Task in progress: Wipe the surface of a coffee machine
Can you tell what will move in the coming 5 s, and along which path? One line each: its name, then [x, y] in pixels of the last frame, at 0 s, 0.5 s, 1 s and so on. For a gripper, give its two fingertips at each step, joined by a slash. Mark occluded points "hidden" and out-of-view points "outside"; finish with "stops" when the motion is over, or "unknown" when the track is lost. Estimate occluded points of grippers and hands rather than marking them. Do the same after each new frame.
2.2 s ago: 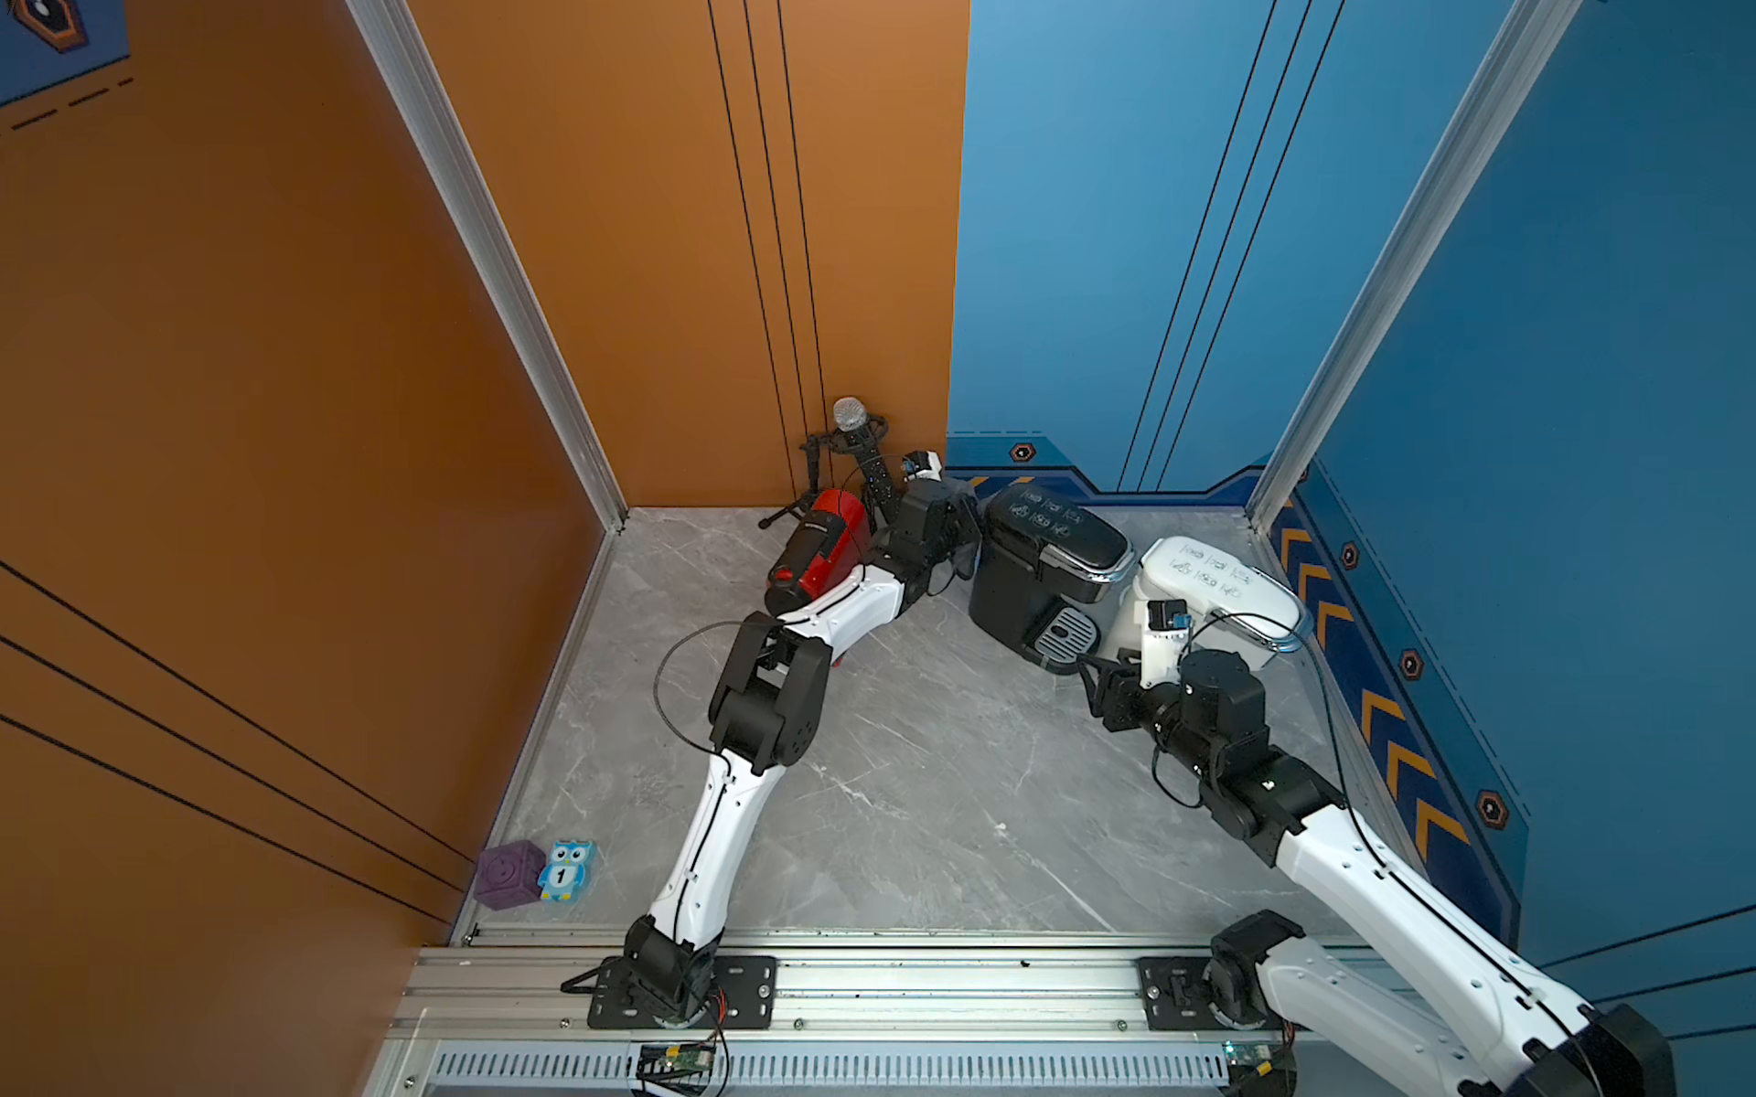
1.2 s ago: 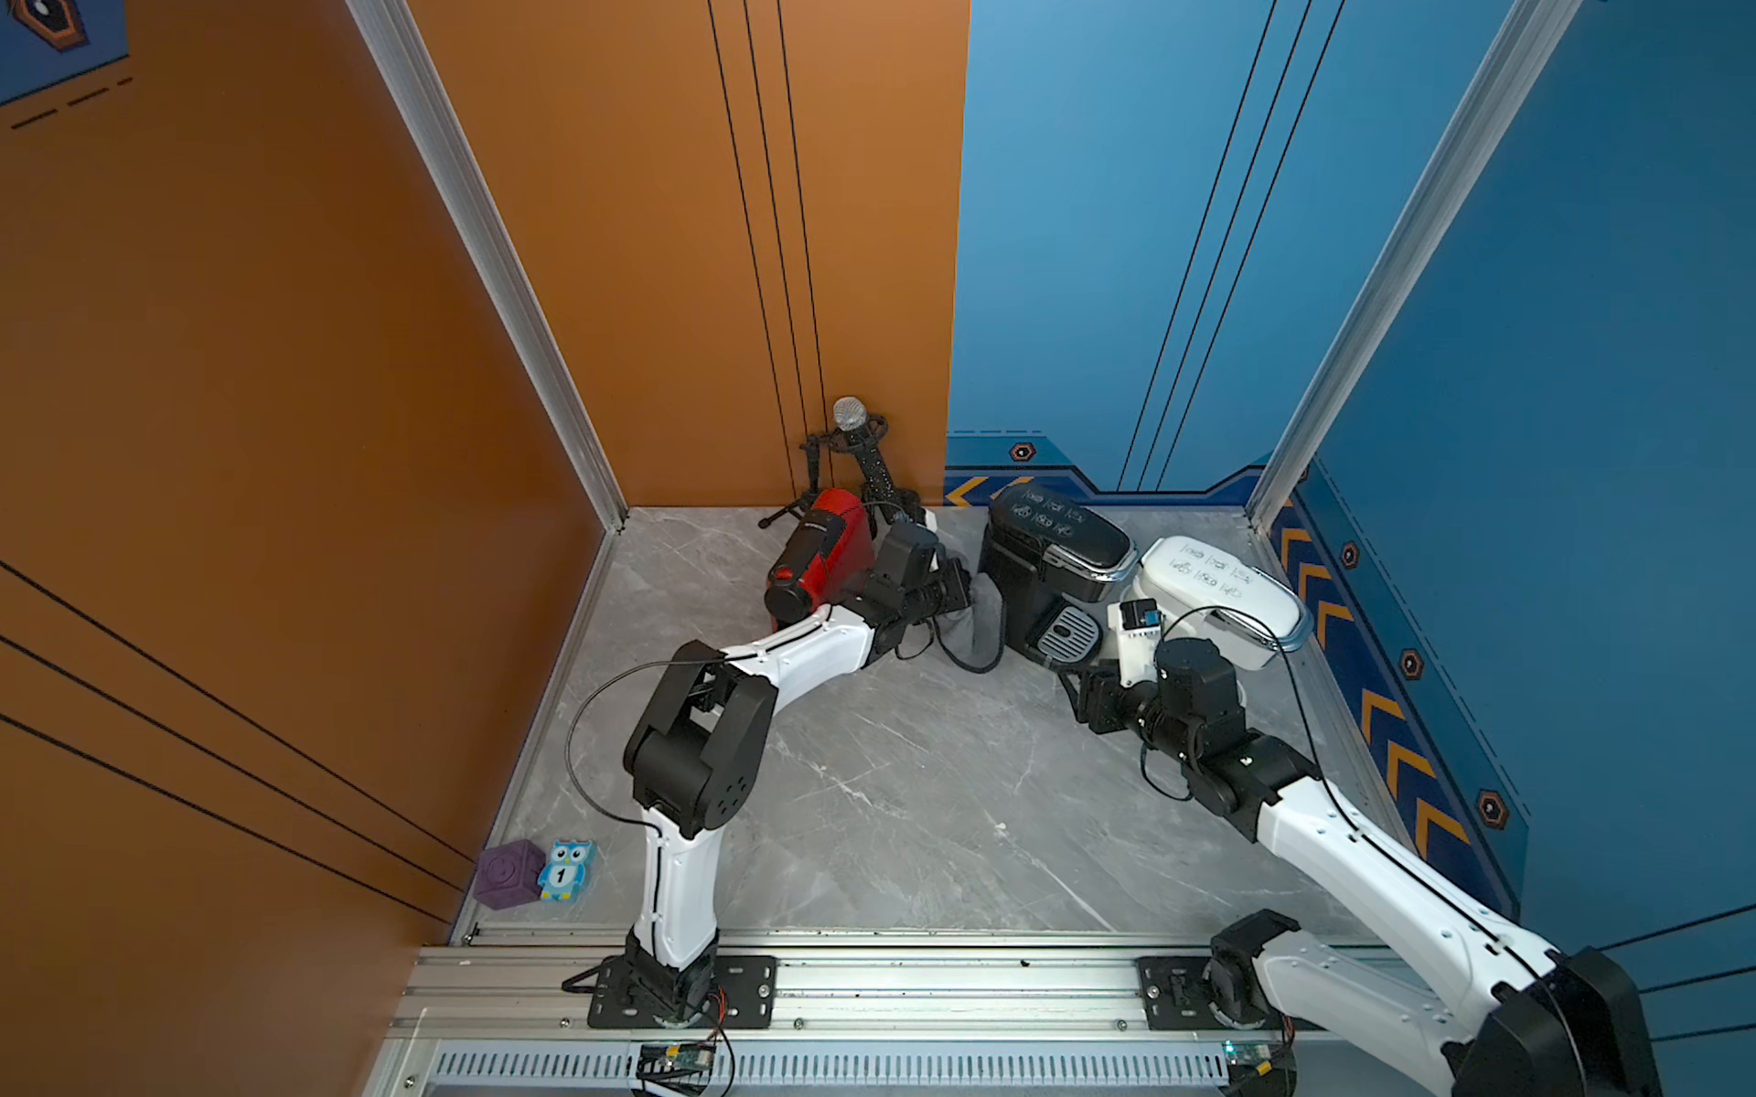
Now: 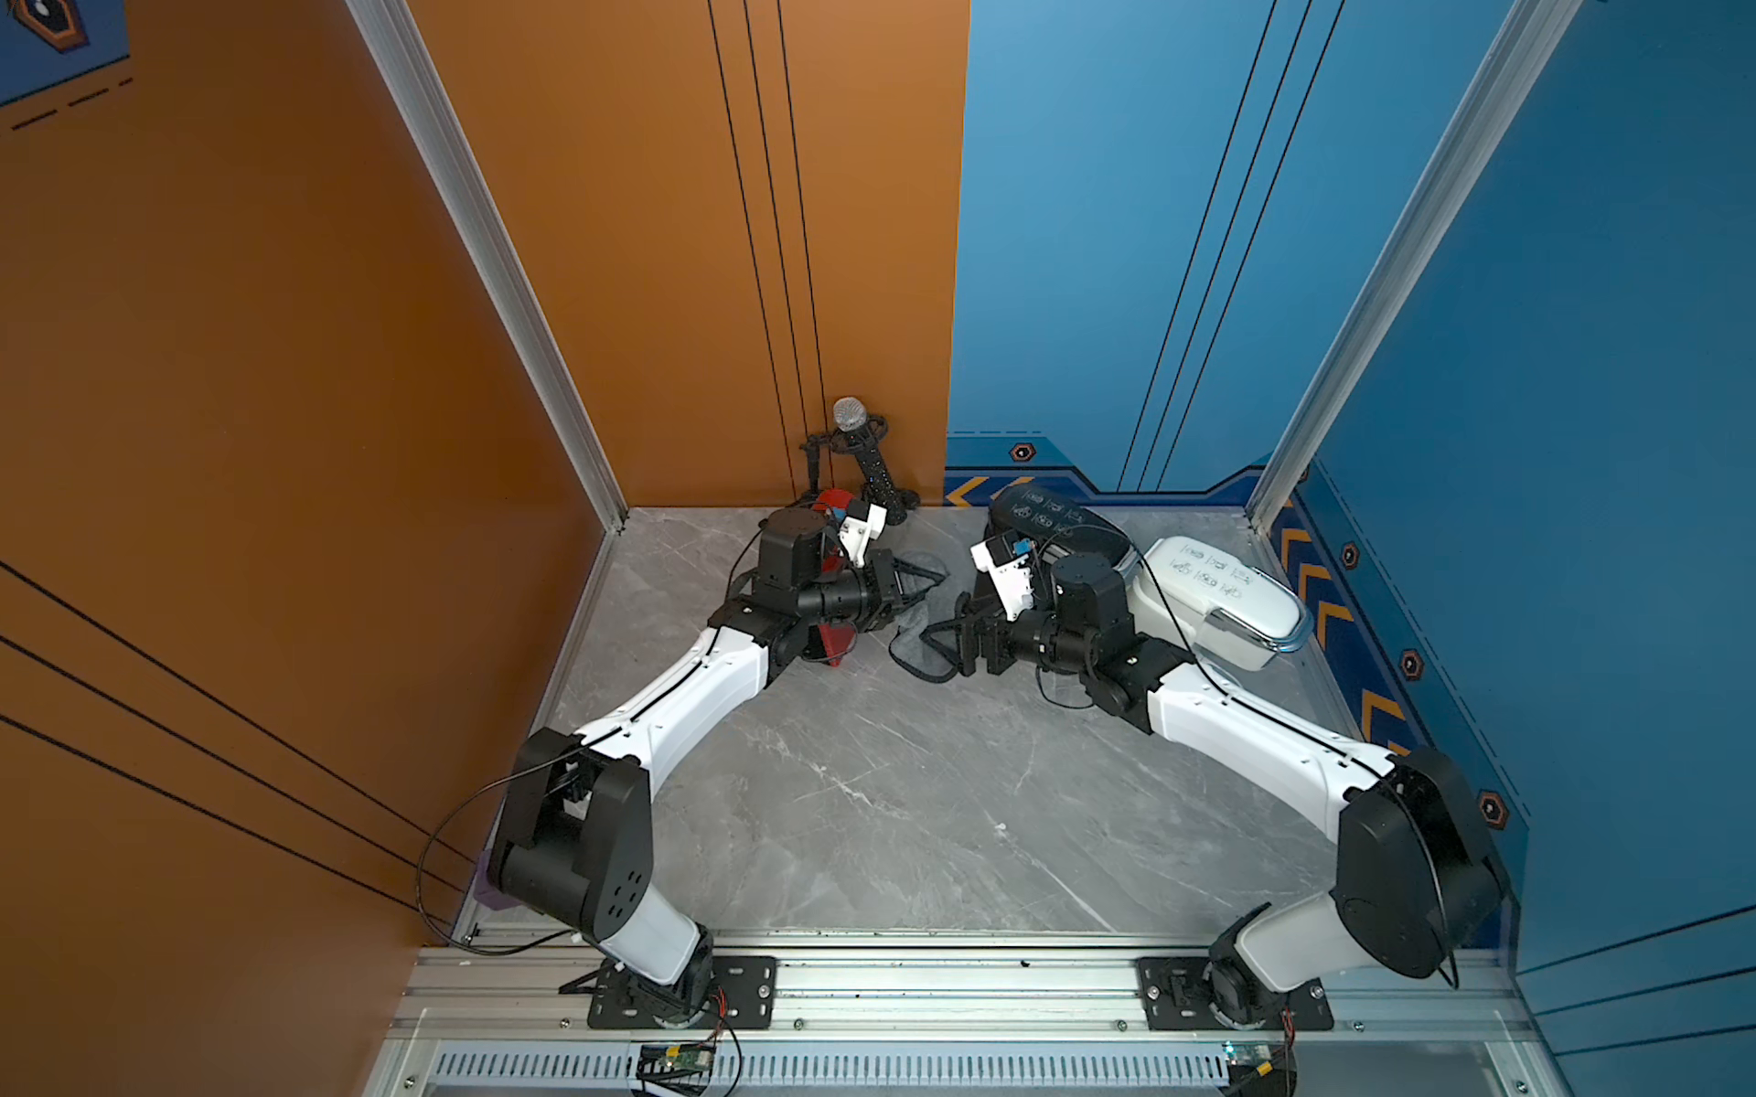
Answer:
gray cloth: [925, 634] [916, 628] [916, 612] [867, 583] [801, 562] [800, 525] [841, 503] [866, 506] [865, 536] [873, 561] [896, 605]
robot's left gripper: [942, 586]/[945, 583] [942, 591]/[944, 588] [898, 596]/[909, 577] [799, 610]/[820, 589] [743, 659]/[772, 641] [740, 681]/[770, 662] [749, 669]/[783, 648] [764, 641]/[795, 627] [782, 623]/[789, 620] [783, 642]/[791, 640] [801, 722]/[808, 721]
robot's right gripper: [923, 632]/[961, 609] [909, 627]/[930, 606] [914, 618]/[918, 615] [881, 568]/[886, 565] [780, 566]/[784, 562] [790, 536]/[796, 533] [859, 505]/[865, 504] [865, 511]/[871, 510] [859, 546]/[864, 545] [873, 563]/[878, 562] [912, 601]/[917, 601]

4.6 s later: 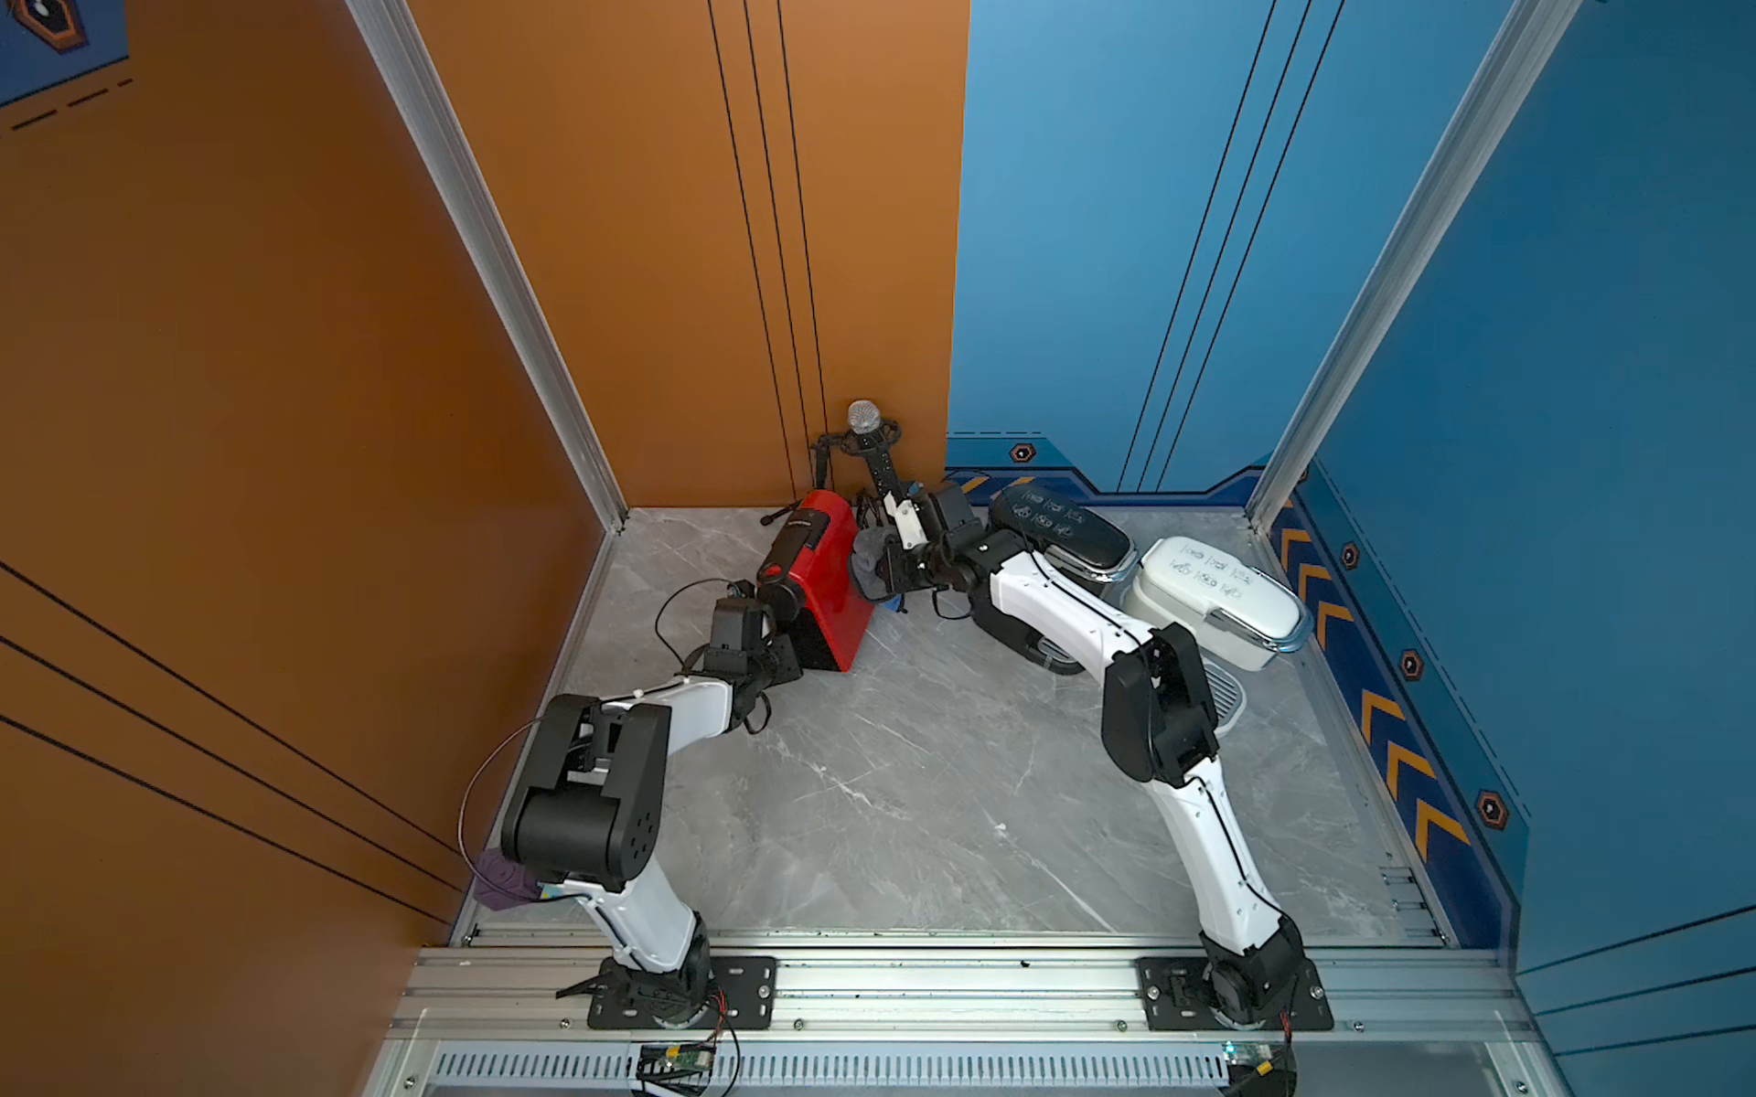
gray cloth: [875, 565] [901, 615] [910, 644] [890, 625] [889, 644] [894, 667] [886, 591] [896, 615] [878, 583] [858, 563] [868, 574]
red coffee machine: [818, 581] [831, 607] [838, 623] [837, 623] [835, 623] [836, 623] [837, 623] [837, 623] [839, 623] [853, 623] [887, 626]
microphone on black tripod: [853, 469] [884, 483] stops
robot's left gripper: [783, 652]/[791, 650] [808, 728]/[809, 727] [804, 750]/[807, 749] [779, 746]/[785, 744] [780, 734]/[786, 732] [780, 736]/[786, 733] [783, 733]/[790, 730] [787, 733]/[793, 731] [796, 733]/[804, 731] [830, 715]/[837, 713] [883, 730]/[890, 728]
robot's right gripper: [878, 568]/[884, 567] [920, 613]/[925, 613] [921, 656]/[926, 655] [889, 623]/[894, 622] [867, 638]/[872, 638] [877, 684]/[881, 685] [877, 573]/[881, 574] [884, 615]/[889, 616] [883, 619]/[887, 620] [842, 577]/[847, 577] [870, 582]/[876, 581]

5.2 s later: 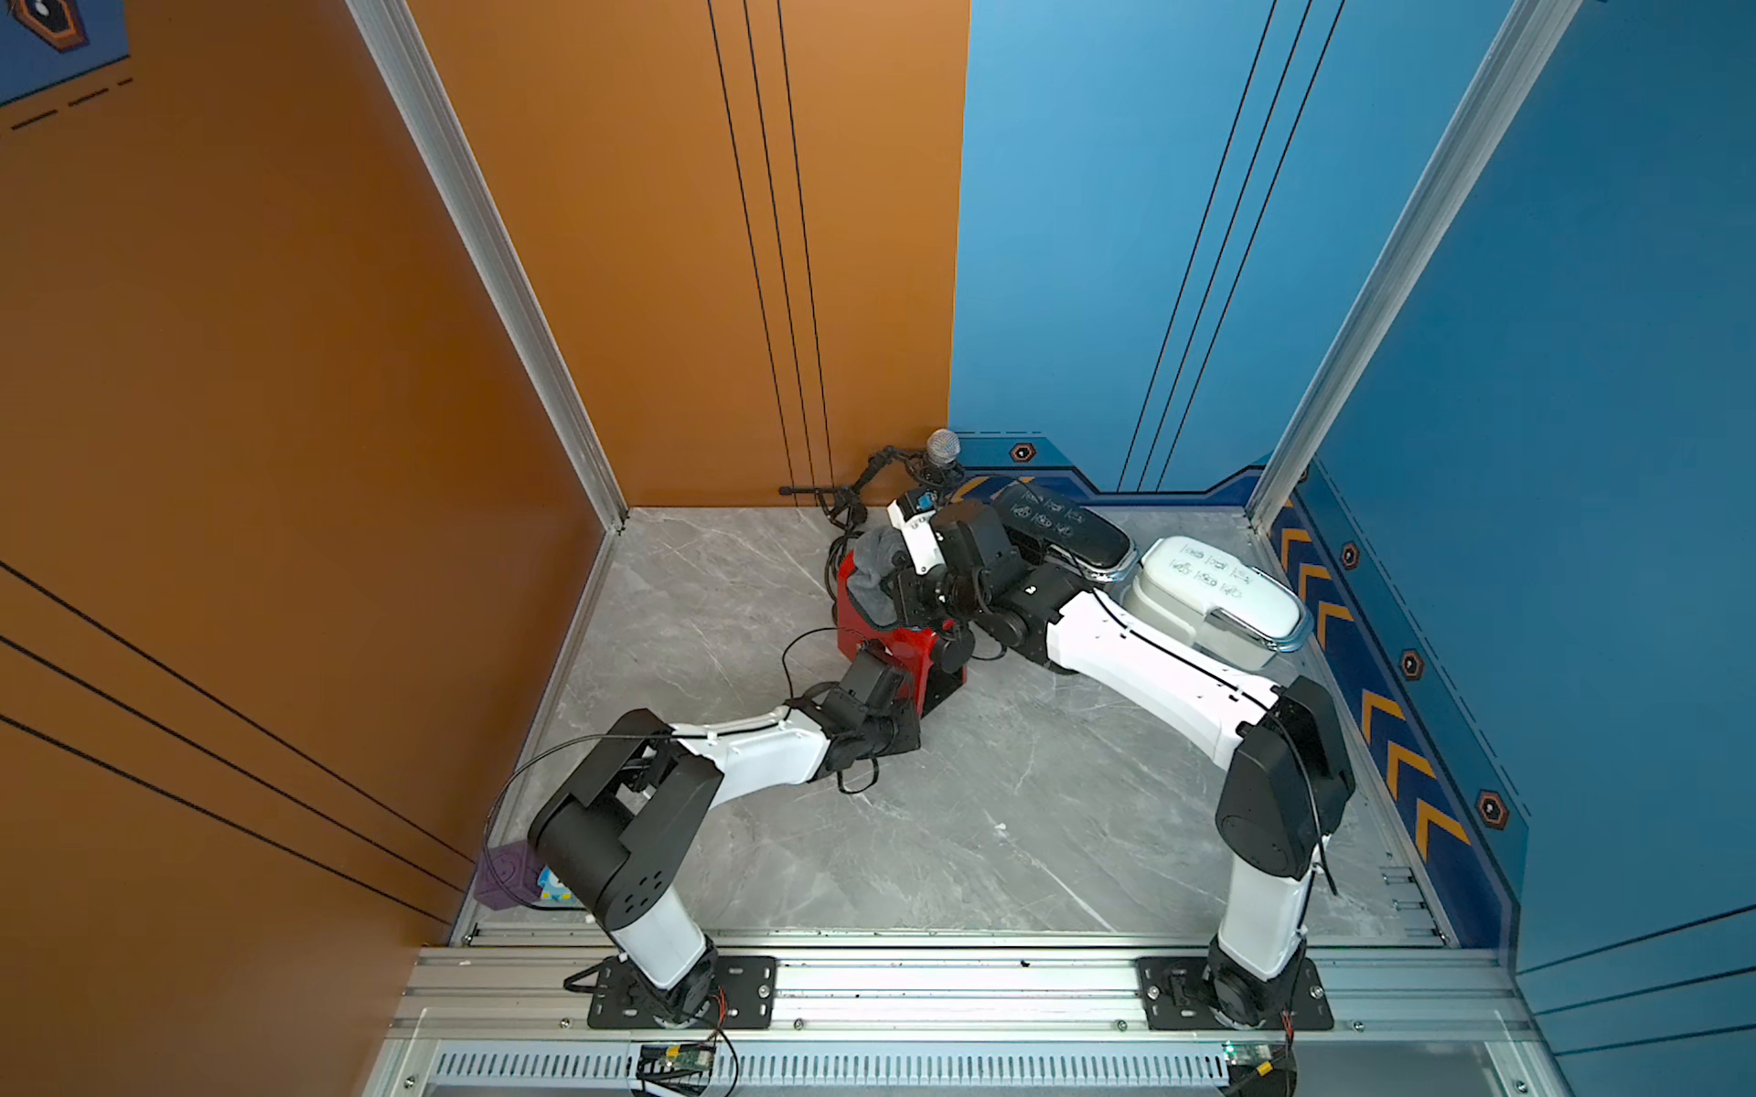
gray cloth: [878, 576] [851, 587] [843, 645] [827, 601] [825, 644] [821, 595] [858, 586] [863, 631] [872, 660] [884, 683] [893, 678]
robot's left gripper: [906, 727]/[914, 726] [808, 697]/[818, 693] [758, 705]/[768, 699] [766, 726]/[776, 721] stops
robot's right gripper: [882, 584]/[888, 582] [867, 617]/[872, 612] [869, 675]/[872, 670] [847, 625]/[851, 620] [852, 666]/[855, 660] [845, 624]/[849, 618] [884, 606]/[889, 601] [889, 672]/[893, 666] [911, 615]/[916, 609] [903, 677]/[908, 672] [924, 727]/[928, 722]

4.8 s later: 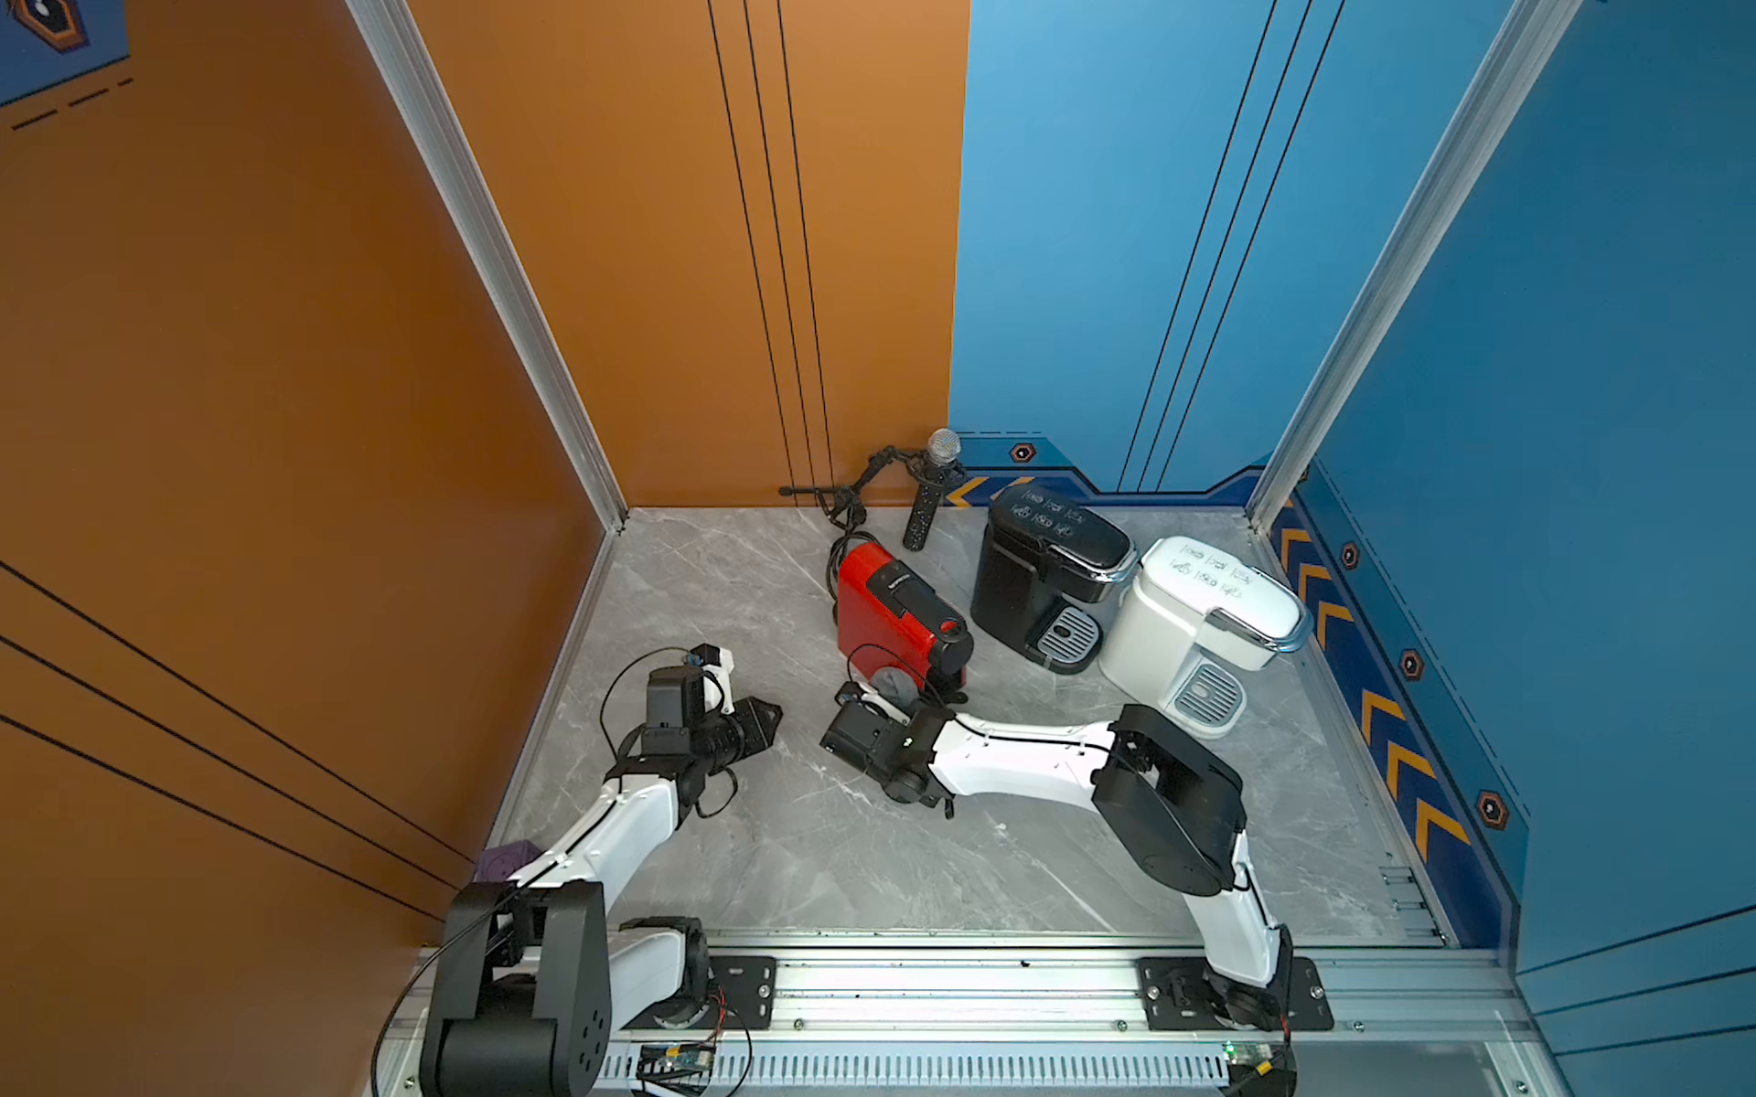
gray cloth: [892, 697] [895, 649] [898, 602] [869, 555] [823, 570] [813, 622] [892, 670] [969, 717] [963, 712] [948, 696] [945, 689]
robot's left gripper: [770, 716]/[781, 711] [770, 716]/[781, 712] [770, 717]/[781, 712] [770, 717]/[781, 713] [770, 718]/[781, 714] [772, 719]/[783, 715] [784, 714]/[795, 711] [834, 649]/[846, 648] [874, 584]/[888, 582] [888, 559]/[903, 558] [905, 561]/[920, 560]
robot's right gripper: [922, 725]/[926, 720] [931, 680]/[936, 675] [925, 609]/[931, 606] [874, 556]/[881, 554] [823, 582]/[829, 579] [821, 625]/[826, 621] [887, 660]/[893, 655] [991, 748]/[997, 745] [957, 716]/[962, 716] [933, 693]/[938, 693] [921, 680]/[925, 681]

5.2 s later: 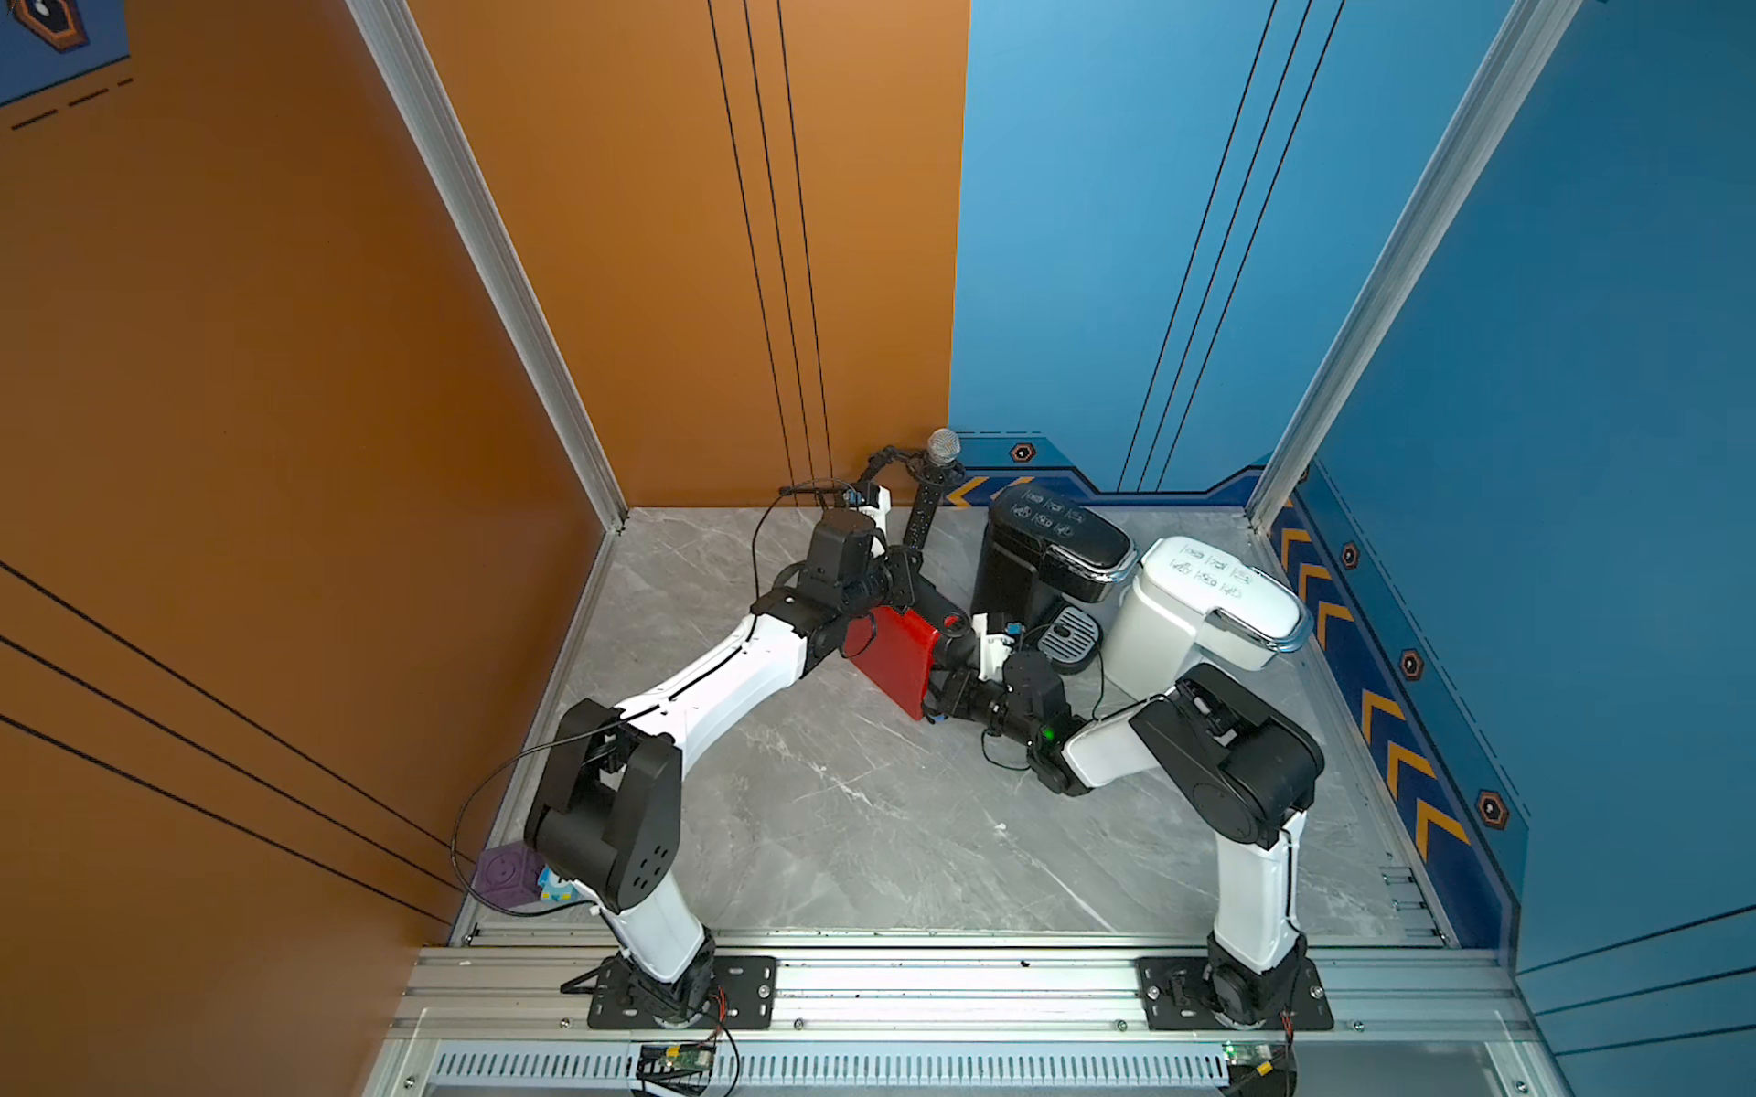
robot's right gripper: [921, 669]/[924, 670] [947, 677]/[950, 678] [922, 682]/[925, 683] [908, 666]/[911, 668] [926, 657]/[929, 658] [932, 669]/[934, 671] [910, 663]/[913, 664] [909, 658]/[912, 660] [912, 649]/[915, 651] [938, 656]/[941, 658] [959, 656]/[962, 657]

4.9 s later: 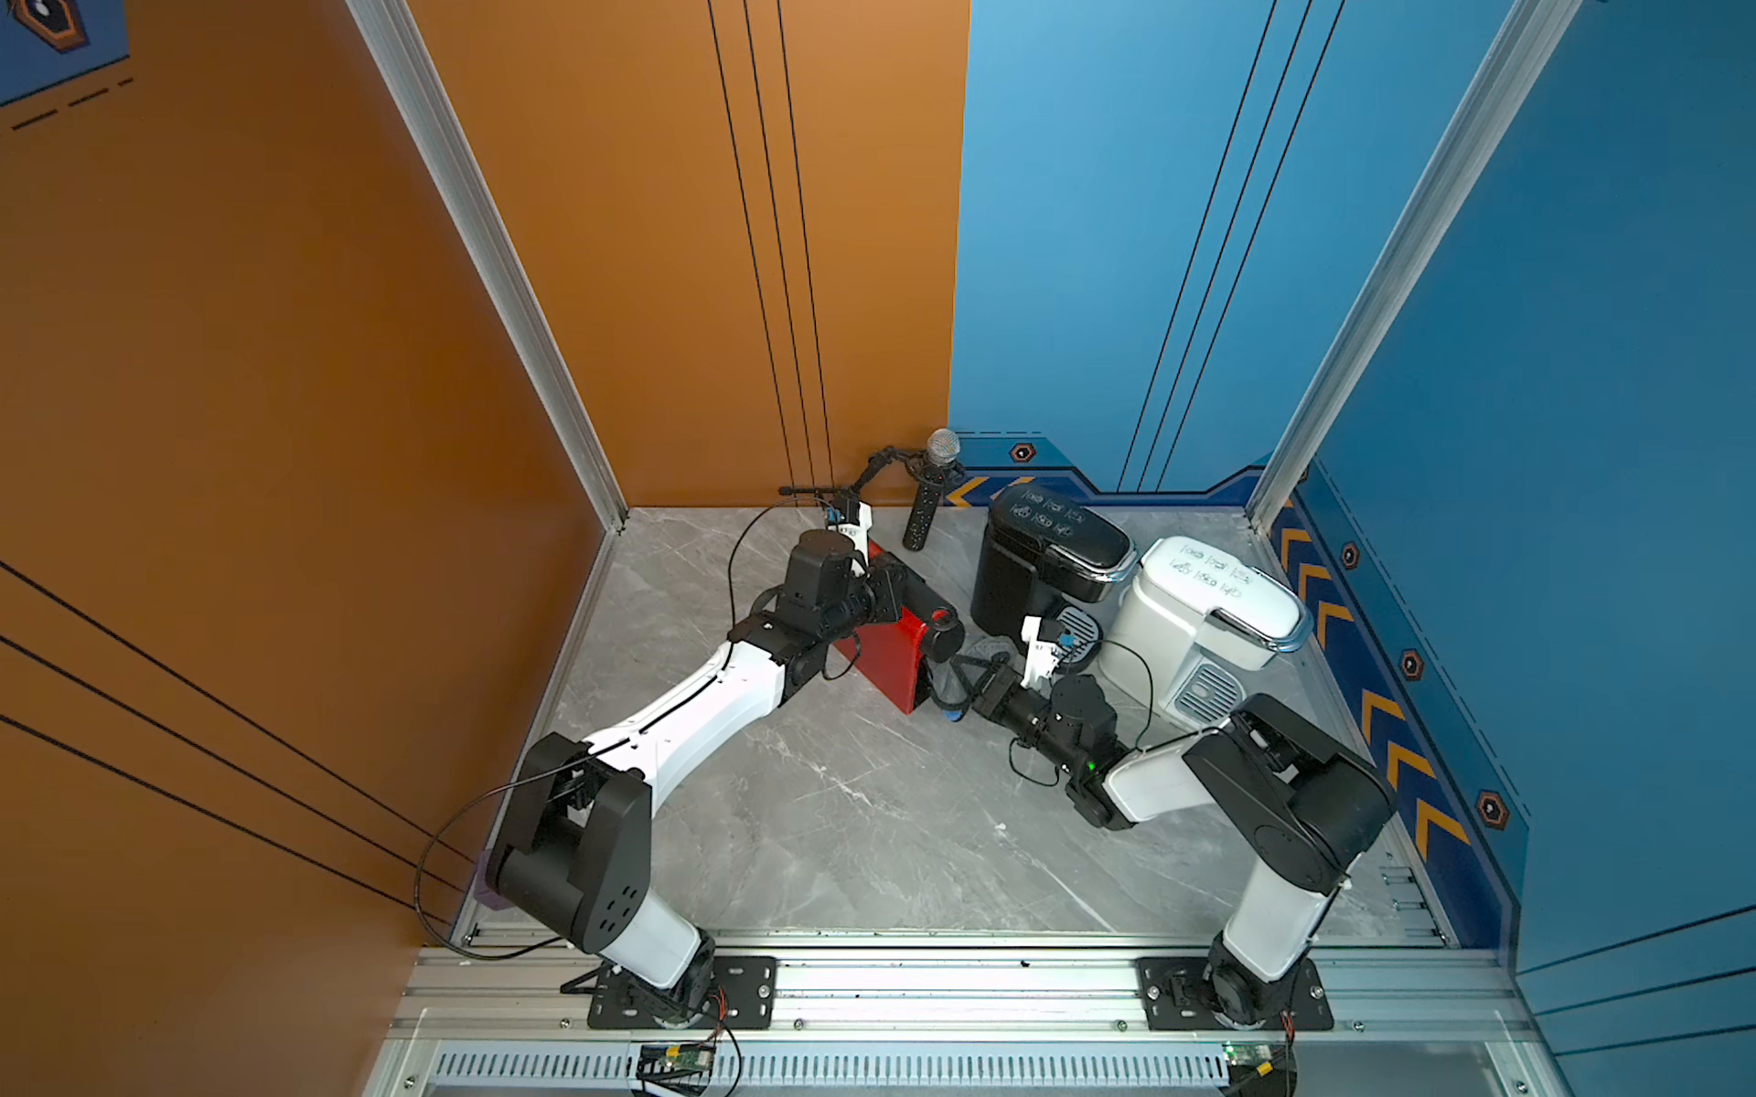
gray cloth: [960, 683] [966, 669] [952, 653] [936, 678] [927, 674] [936, 667] [932, 677] [926, 668] [945, 660] [978, 663] [1003, 675]
robot's left gripper: [892, 575]/[907, 574] [890, 572]/[904, 571] [872, 567]/[886, 565] [873, 568]/[887, 566] [872, 570]/[886, 568] [882, 593]/[896, 592] [882, 601]/[896, 600] [882, 601]/[896, 600] [885, 605]/[899, 604] [879, 631]/[893, 629] [859, 645]/[874, 644]
robot's right gripper: [955, 658]/[958, 660] [956, 647]/[958, 649] [945, 631]/[947, 633] [936, 687]/[938, 689] [904, 642]/[906, 644] [918, 642]/[921, 644] [929, 677]/[931, 679] [899, 642]/[901, 644] [916, 632]/[918, 634] [966, 650]/[968, 652] [994, 657]/[999, 657]

